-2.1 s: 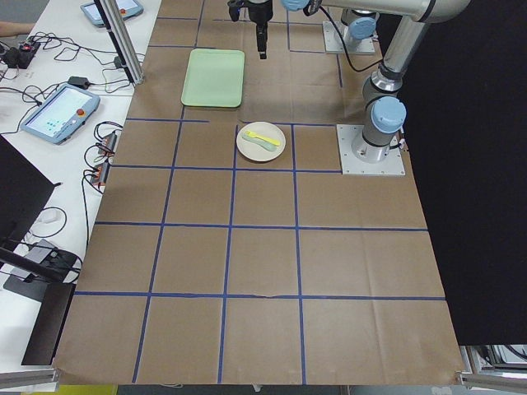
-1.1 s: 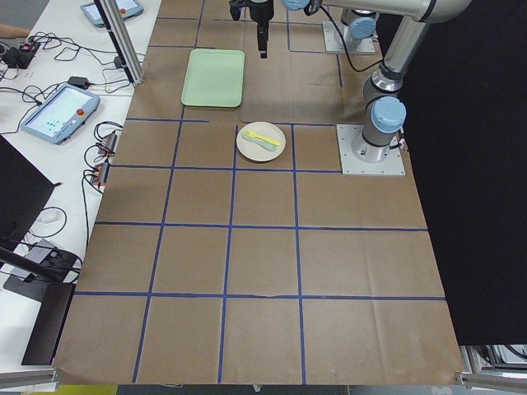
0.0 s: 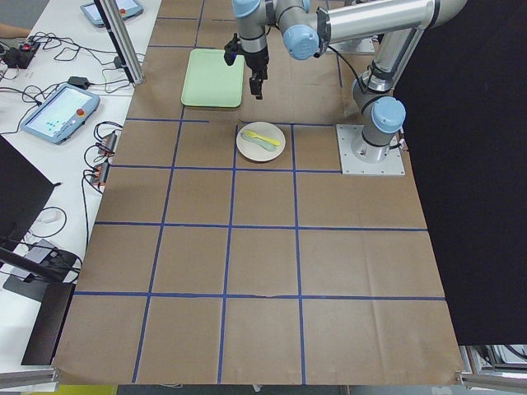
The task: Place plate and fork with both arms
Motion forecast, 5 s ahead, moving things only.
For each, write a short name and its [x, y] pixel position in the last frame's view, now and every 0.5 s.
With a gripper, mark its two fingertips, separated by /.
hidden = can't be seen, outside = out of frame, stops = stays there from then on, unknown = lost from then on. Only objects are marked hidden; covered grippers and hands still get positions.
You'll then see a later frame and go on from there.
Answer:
round white plate: [261, 142] [261, 142] [261, 142] [261, 142] [261, 140] [260, 138] [260, 136] [250, 118] [235, 96] [220, 78] [218, 78]
yellow plastic fork: [263, 138] [263, 138] [263, 138] [263, 138] [262, 137] [262, 135] [262, 133] [252, 115] [243, 98] hidden hidden
pale green spoon: [260, 143] [260, 143] [260, 143] [260, 143] [260, 142] [259, 140] [259, 137] [249, 120] [240, 103] hidden hidden
robot's left gripper: [260, 100]/[265, 82] [257, 137]/[262, 118] [250, 158]/[257, 138] [251, 166]/[258, 148] [255, 165]/[260, 151] [258, 159]/[258, 158] [256, 156]/[257, 155] [251, 140]/[251, 140] [238, 113]/[238, 112] [221, 96]/[221, 95] [217, 93]/[217, 92]

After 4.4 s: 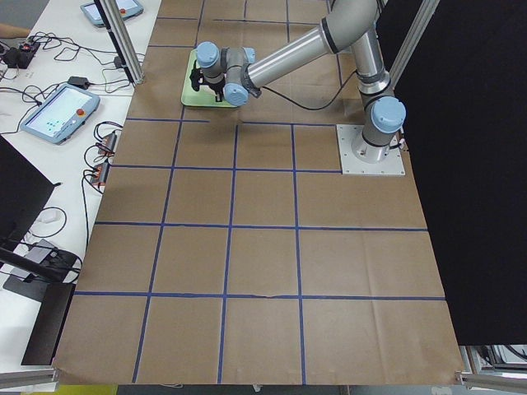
robot's left gripper: [223, 98]/[223, 97] [217, 92]/[217, 92] [216, 94]/[216, 84] [220, 76]/[220, 58] [237, 50]/[240, 34] [260, 37]/[262, 21] [263, 34]/[267, 18] [269, 35]/[273, 19] [273, 40]/[276, 24] stops
robot's right gripper: outside outside outside outside [239, 1]/outside [230, 22]/[233, 11] [221, 48]/[225, 36] [217, 65]/[221, 53] [214, 71]/[218, 61] [214, 74]/[216, 67] [215, 75]/[217, 69]

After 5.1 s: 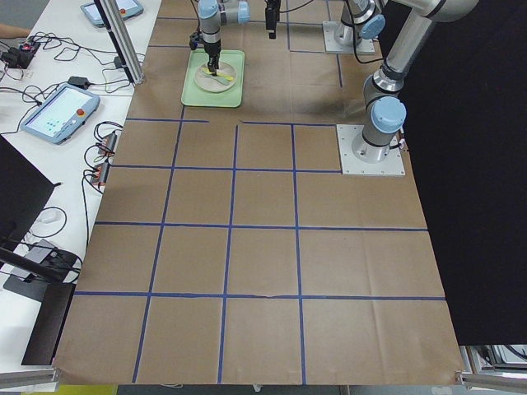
yellow plastic fork: [217, 74] [217, 73] [217, 73] [217, 69] [216, 65] [216, 60] [214, 51] [214, 49] [214, 51] [215, 55] [215, 58]
robot's right gripper: [215, 76]/[217, 69] [214, 78]/[217, 72] [214, 77]/[216, 73] [214, 75]/[215, 73] [213, 72]/[213, 71] [214, 64]/[214, 63] [213, 55]/[213, 54] [212, 47]/[212, 46] [212, 54]/[212, 53] [212, 58]/[212, 57] [210, 54]/[211, 47]

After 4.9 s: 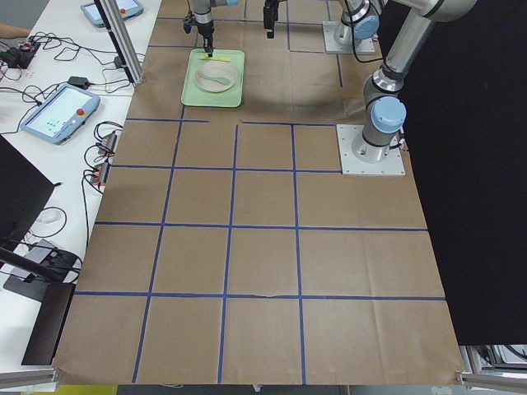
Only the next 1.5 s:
robot's right gripper: [211, 56]/[211, 52] [212, 42]/[214, 30] [224, 16]/[225, 4] outside

